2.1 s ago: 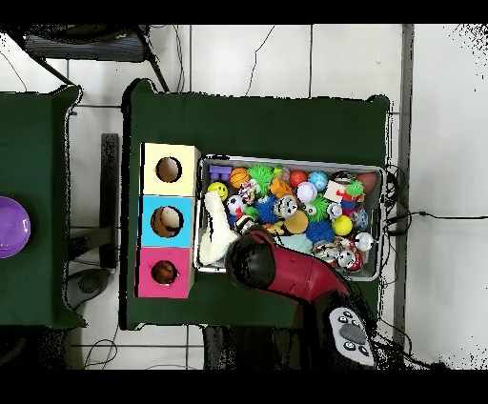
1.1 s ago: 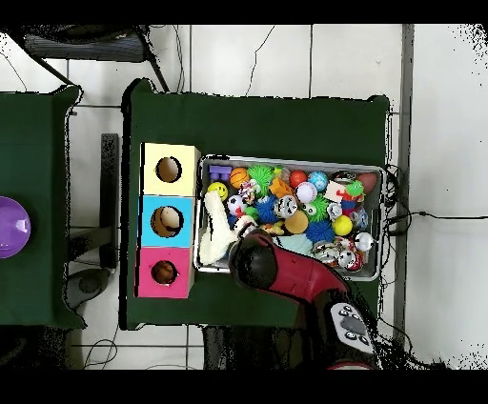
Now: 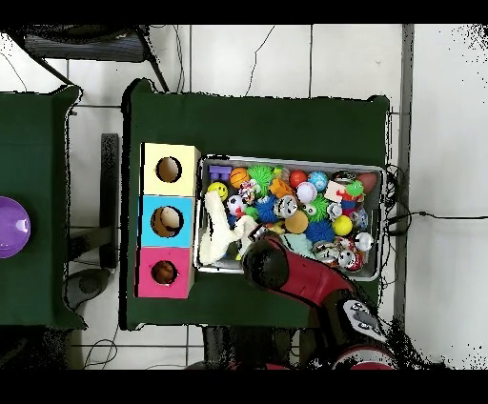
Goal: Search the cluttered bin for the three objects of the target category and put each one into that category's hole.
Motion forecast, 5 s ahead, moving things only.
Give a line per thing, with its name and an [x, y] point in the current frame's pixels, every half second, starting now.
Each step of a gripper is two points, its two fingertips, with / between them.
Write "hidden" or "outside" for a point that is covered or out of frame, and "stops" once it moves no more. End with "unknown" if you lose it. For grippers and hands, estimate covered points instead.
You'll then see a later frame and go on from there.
robot gripper: [263, 226]/[282, 243] [262, 224]/[281, 241] [262, 219]/[281, 237] [262, 221]/[281, 239] [262, 222]/[281, 239] [263, 223]/[281, 240] [262, 223]/[280, 240] [262, 222]/[280, 240] [263, 222]/[279, 238] [267, 222]/[278, 233] [273, 222]/[281, 230]

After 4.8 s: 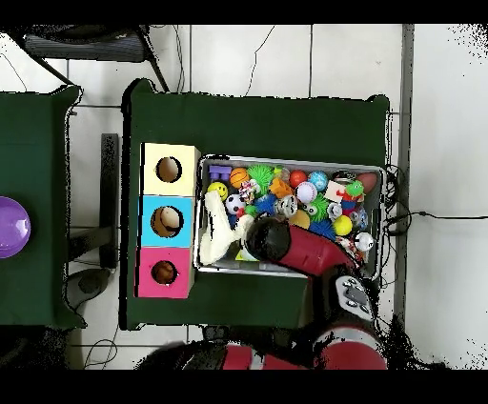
yellow plush duck: hidden [283, 219] [265, 210] [237, 217] [212, 221] [201, 222] [194, 225] [195, 226] [204, 223] [209, 220] [204, 224]
blue spiky ball: [266, 207] [270, 207] [265, 211] [229, 215] [209, 214] [201, 215] [197, 219] [200, 222] [206, 217] stops
shiny silver ball: [286, 206] [290, 194] [290, 209] [280, 211] [274, 213] stops
robot gripper: [272, 223]/[280, 231] [274, 219]/[283, 228] [257, 211]/[265, 220] [229, 218]/[237, 227] [204, 223]/[212, 231] [192, 223]/[201, 232] [186, 227]/[194, 235] [187, 228]/[195, 236] [195, 225]/[204, 233] [201, 221]/[209, 229] [196, 226]/[204, 234]

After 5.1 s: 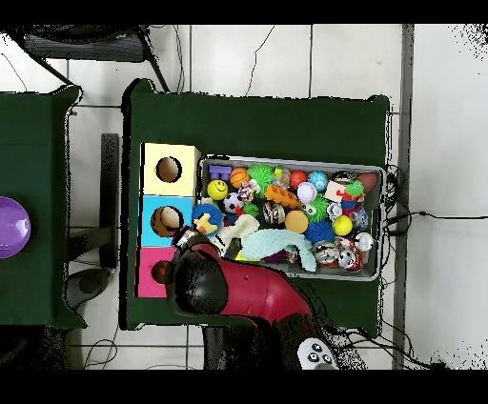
yellow plush duck: [204, 225] [199, 240] [194, 255] [193, 263] [186, 259] [175, 259] [168, 266] [167, 274] [168, 280] [169, 280] [166, 275]
blue spiky ball: [207, 219] [206, 227] [206, 234] [206, 238] [204, 240] [203, 247] [202, 250] [203, 255] [208, 259] [210, 254] [210, 254]
robot gripper: [195, 226]/[204, 235] [191, 241]/[199, 249] [186, 256]/[194, 264] [184, 263]/[193, 272] [178, 260]/[186, 268] [167, 259]/[176, 268] [160, 266]/[169, 274] [160, 273]/[168, 282] [160, 278]/[169, 287] [162, 278]/[171, 286] [160, 272]/[170, 281]

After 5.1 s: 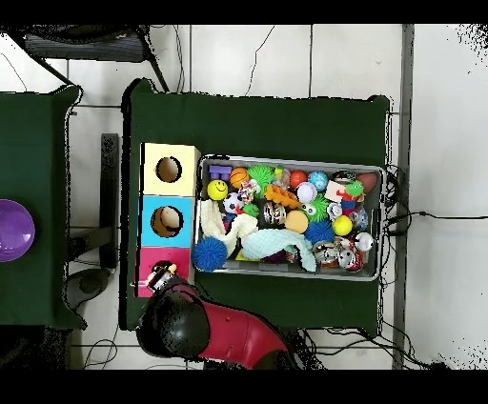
purple bowl: [11, 230] [11, 230] [11, 230] [11, 230] [11, 230] [9, 231] [5, 234] [1, 238] [3, 240] [8, 242] [11, 243]
robot gripper: [159, 271]/[169, 280] [150, 265]/[172, 284] [140, 270]/[162, 289] [140, 281]/[162, 299] [146, 293]/[168, 310] [149, 297]/[172, 313] [149, 297]/[173, 312] [148, 295]/[173, 310] [149, 291]/[174, 306] [153, 284]/[178, 299] [154, 281]/[178, 295]

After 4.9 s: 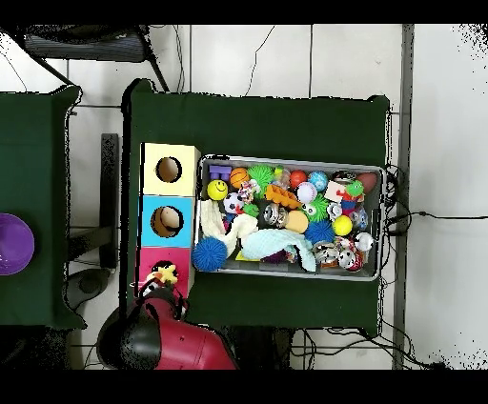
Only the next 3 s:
robot gripper: [155, 281]/[178, 296] [152, 280]/[175, 293] [153, 277]/[174, 291] [158, 270]/[173, 281] [159, 269]/[172, 280] [151, 275]/[167, 287] [145, 275]/[164, 289]

